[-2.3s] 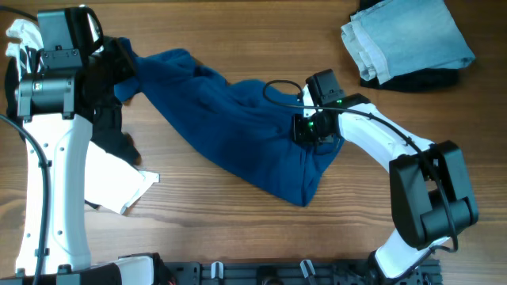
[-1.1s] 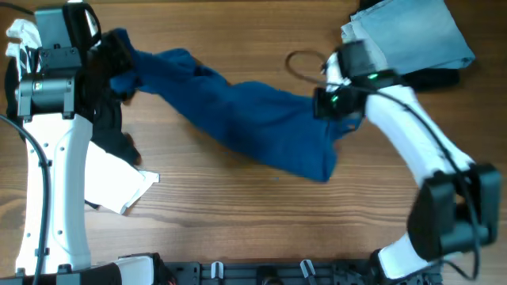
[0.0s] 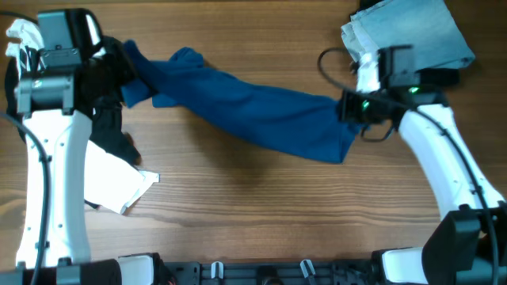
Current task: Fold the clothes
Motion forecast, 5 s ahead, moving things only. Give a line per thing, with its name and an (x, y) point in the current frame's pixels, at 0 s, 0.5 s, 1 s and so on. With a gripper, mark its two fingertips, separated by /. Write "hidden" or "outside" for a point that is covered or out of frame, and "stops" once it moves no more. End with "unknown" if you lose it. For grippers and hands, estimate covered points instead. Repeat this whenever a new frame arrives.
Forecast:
blue shirt: (242, 107) (248, 110) (248, 110) (245, 92) (235, 82) (239, 89) (248, 59) (232, 19) (250, 58) (256, 77) (267, 111)
robot's left gripper: (122, 66)/(123, 66) (158, 91)/(158, 91) (158, 90)/(158, 90) (135, 57)/(135, 57) outside outside outside outside (116, 25)/(116, 25) (116, 81)/(116, 81) (202, 144)/(202, 144)
robot's right gripper: (338, 108)/(338, 108) (320, 124)/(333, 125) (323, 115)/(328, 115) (345, 78)/(345, 78) (491, 19)/(491, 19) outside outside outside (405, 21)/(405, 21) (447, 68)/(447, 68) (414, 119)/(414, 119)

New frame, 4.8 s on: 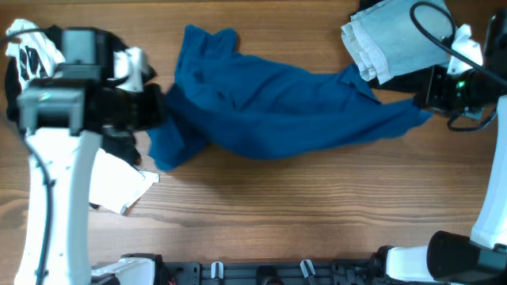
blue shirt: (265, 104) (269, 122) (270, 125) (271, 127) (264, 126) (244, 122) (246, 122) (247, 116) stops
robot's left gripper: (167, 114)/(167, 114) (221, 193)/(224, 193) (210, 139)/(249, 138) (198, 70)/(231, 74) (172, 80)/(203, 80) (145, 82)/(178, 79) (149, 83)/(183, 82) (149, 83)/(183, 82) (149, 83)/(182, 81) (116, 57)/(161, 51) (168, 151)/(204, 136)
robot's right gripper: (416, 104)/(417, 104) (412, 118)/(417, 120) (383, 92)/(411, 100) (342, 81)/(366, 84) (340, 76)/(364, 80) (319, 71)/(340, 72) (315, 68)/(333, 68) (329, 52)/(329, 52) (342, 28)/(376, 33) (367, 33)/(414, 40) (369, 101)/(411, 122)

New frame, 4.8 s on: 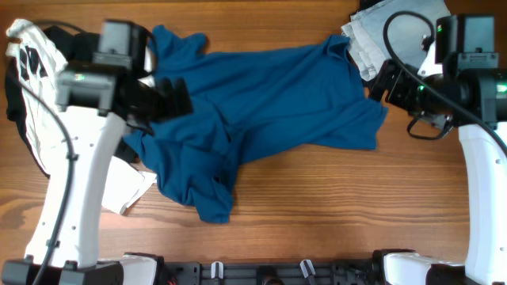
blue shirt: (247, 113) (246, 112) (246, 112) (246, 108) (246, 109) (247, 109) (248, 109) (248, 107) (249, 104) stops
robot's left gripper: (145, 117)/(188, 104) (204, 167)/(234, 158) (215, 181)/(220, 180) (199, 156)/(200, 156) (235, 149)/(236, 149) (240, 170)/(271, 191) (225, 199)/(258, 205) (240, 198)/(242, 198) (192, 149)/(193, 149) (169, 144)/(169, 144) (162, 143)/(162, 143)
robot's right gripper: (372, 88)/(416, 109) (365, 104)/(406, 125) (365, 103)/(406, 124) (367, 109)/(408, 129) (362, 117)/(402, 136) (362, 116)/(402, 135) (360, 116)/(401, 134) (359, 116)/(399, 134) (353, 115)/(391, 132) (346, 96)/(378, 109) (368, 96)/(391, 109)

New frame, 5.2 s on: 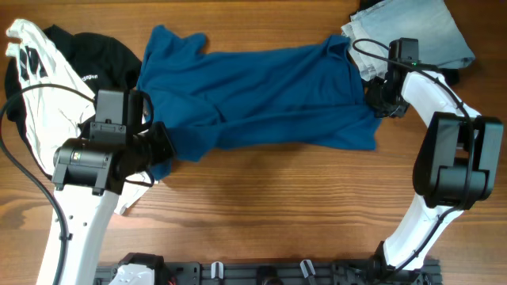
blue shirt: (250, 101) (250, 97) (253, 108) (255, 112) stops
robot's left gripper: (162, 143)/(163, 143) (150, 126)/(150, 126) (140, 147)/(140, 146) (136, 154)/(137, 154) (137, 130)/(138, 130) (142, 116)/(142, 116) (129, 130)/(163, 115) (133, 32)/(176, 26) (155, 38)/(189, 34) (159, 33)/(180, 30) (167, 43)/(181, 41)
robot's right gripper: (375, 101)/(384, 106) (384, 111)/(384, 111) (416, 128)/(416, 128) (418, 130)/(418, 130) (386, 108)/(386, 108) (374, 99)/(374, 99) (361, 92)/(385, 100) (354, 47)/(386, 52) (330, 50)/(362, 51) (331, 50)/(364, 51) (332, 43)/(364, 45)

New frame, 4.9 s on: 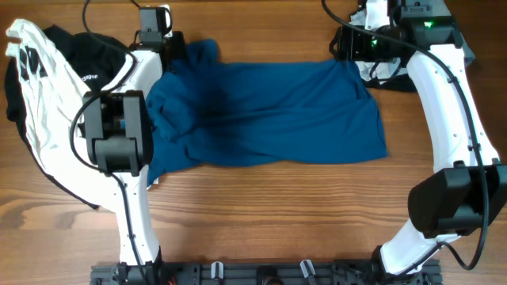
blue shirt: (253, 114) (253, 114) (253, 114) (253, 114) (253, 114) (253, 114) (253, 114) (253, 112) (254, 123) (249, 134) (249, 134)
robot's left gripper: (168, 43)/(180, 41) (167, 42)/(185, 40) (174, 35)/(174, 34) (168, 29)/(169, 29) (168, 29)/(169, 29) (168, 29)/(169, 29) (168, 29)/(169, 29) (161, 31)/(162, 31) (147, 79)/(148, 78) (153, 114)/(154, 114) (128, 124)/(165, 115)
robot's right gripper: (332, 45)/(364, 46) (331, 46)/(363, 47) (334, 32)/(360, 33) (316, 50)/(341, 51) (330, 53)/(355, 59) (344, 48)/(361, 54) (349, 59)/(350, 59) (360, 48)/(361, 48) (385, 79)/(385, 79) (391, 108)/(391, 108) (372, 108)/(407, 119)

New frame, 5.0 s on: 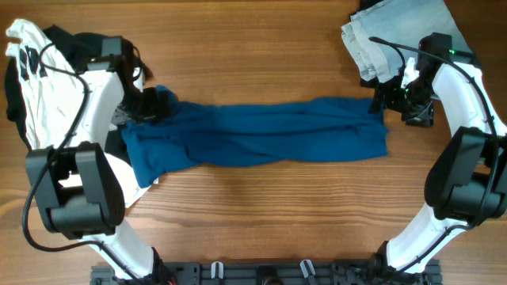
blue shirt: (249, 134) (249, 134) (249, 134) (248, 134) (254, 133) (292, 129) (272, 130) (264, 131) (258, 132) stops
robot's left gripper: (128, 124)/(165, 115) (133, 104)/(135, 104) (127, 104)/(142, 99) (125, 104)/(144, 98) stops
robot's right gripper: (372, 108)/(407, 119) (369, 107)/(400, 116) (361, 113)/(393, 122) (346, 120)/(367, 125) (364, 123)/(365, 124) (412, 93)/(413, 94) (339, 100)/(340, 100) (286, 114)/(307, 113) (283, 110)/(305, 108) (314, 125)/(319, 125) (325, 118)/(330, 118)

